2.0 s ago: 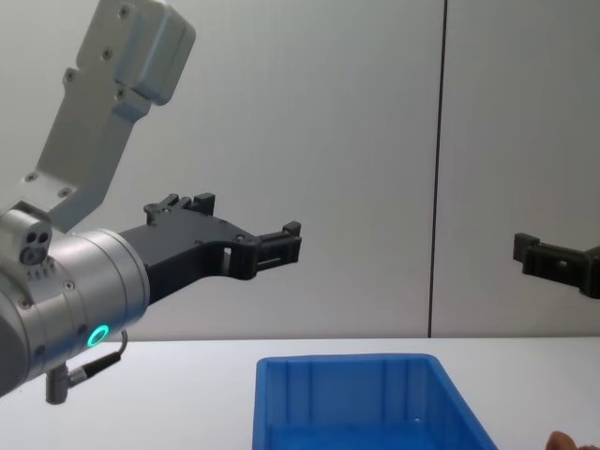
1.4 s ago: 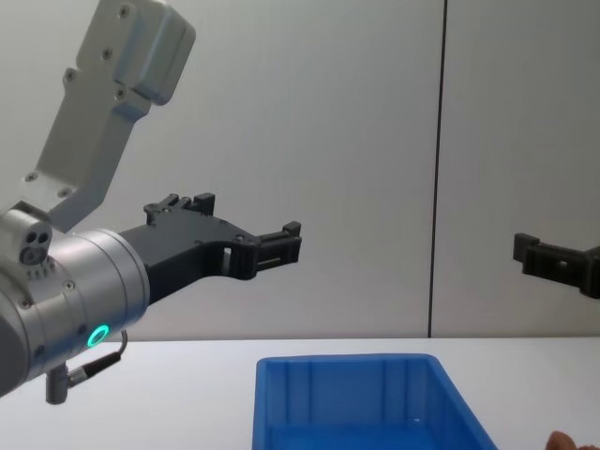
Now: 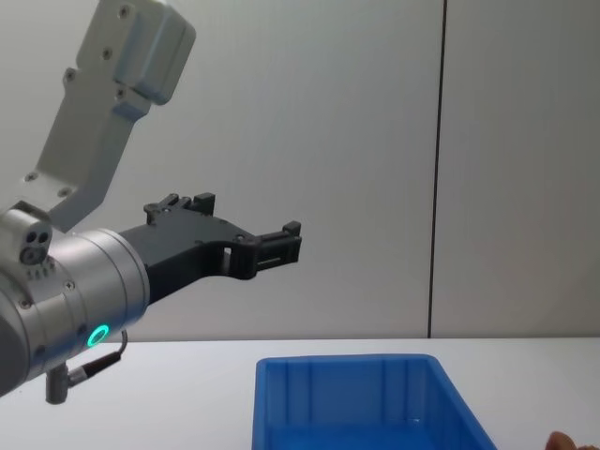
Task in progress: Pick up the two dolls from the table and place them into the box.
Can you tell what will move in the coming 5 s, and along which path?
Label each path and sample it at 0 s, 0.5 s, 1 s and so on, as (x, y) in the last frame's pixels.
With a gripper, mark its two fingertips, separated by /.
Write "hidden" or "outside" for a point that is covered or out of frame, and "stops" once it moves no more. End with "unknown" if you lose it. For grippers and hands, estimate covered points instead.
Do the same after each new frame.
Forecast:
pink toy pig: hidden hidden hidden hidden hidden hidden hidden hidden (579, 288) (533, 272) (457, 294)
right gripper: outside outside outside outside outside outside outside outside outside (512, 291)/(542, 281) (449, 318)/(478, 307)

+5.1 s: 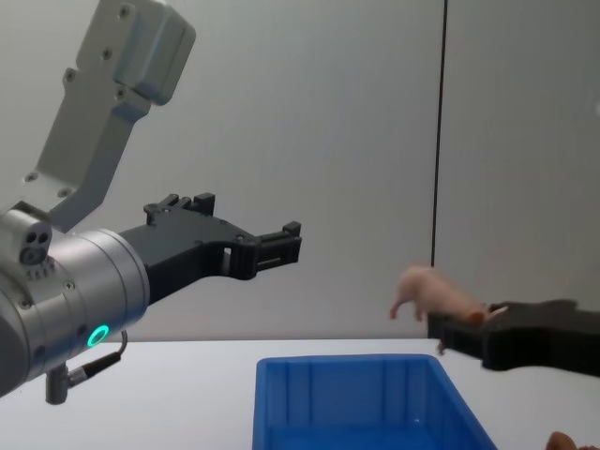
pink toy pig: (441, 301) (388, 446) hidden hidden hidden hidden hidden hidden hidden hidden hidden
right gripper: (433, 325)/(462, 314) (347, 383)/(400, 357) (319, 400)/(384, 366) (376, 350)/(443, 322) (478, 333)/(540, 309) (551, 341)/(598, 317) outside outside outside outside outside

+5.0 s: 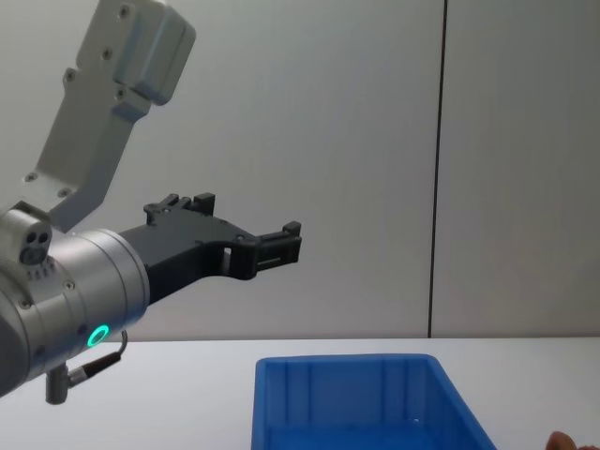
brown toy lion: (568, 444) (565, 444) (562, 442) (565, 394) (512, 311) (418, 379) (323, 447) hidden hidden hidden hidden
right gripper: outside outside outside (547, 405)/(572, 392) (494, 323)/(520, 312) (403, 303)/(447, 284) (312, 282)/(374, 256) (311, 283)/(378, 256) (385, 284)/(452, 260) (477, 270)/(525, 249) (562, 249)/(579, 228)

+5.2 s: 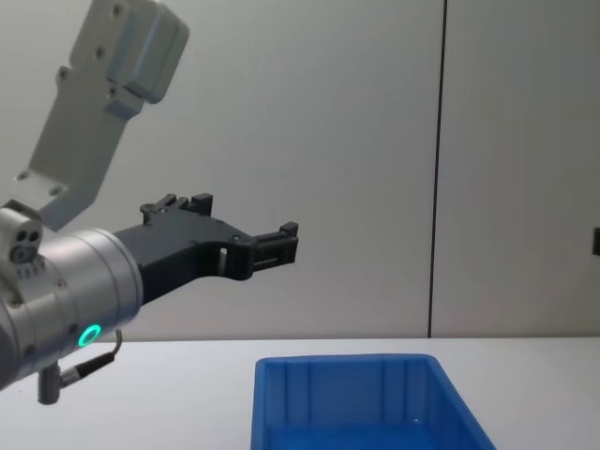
blue toy duck: hidden hidden hidden hidden hidden hidden hidden hidden (114, 427) (146, 367) (204, 288)
left gripper: (205, 203)/(292, 233) (143, 239)/(232, 269) (84, 336)/(175, 363) (85, 391)/(169, 417) (87, 432)/(167, 448) (82, 448)/(159, 448) outside outside (112, 409)/(147, 420) (144, 349)/(176, 358) (204, 272)/(229, 276)

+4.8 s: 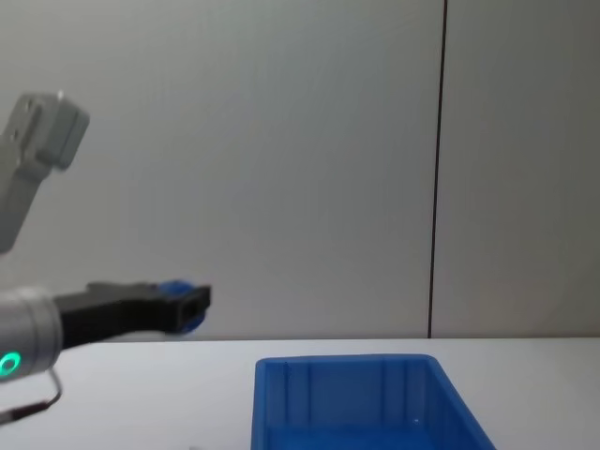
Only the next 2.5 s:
blue toy duck: (178, 307) (246, 272) (314, 267) (361, 300) (377, 364) (394, 427)
left gripper: (176, 290)/(205, 296) (247, 256)/(269, 260) (319, 252)/(340, 255) (352, 249)/(382, 253) (334, 226)/(382, 232) (317, 202)/(382, 211)

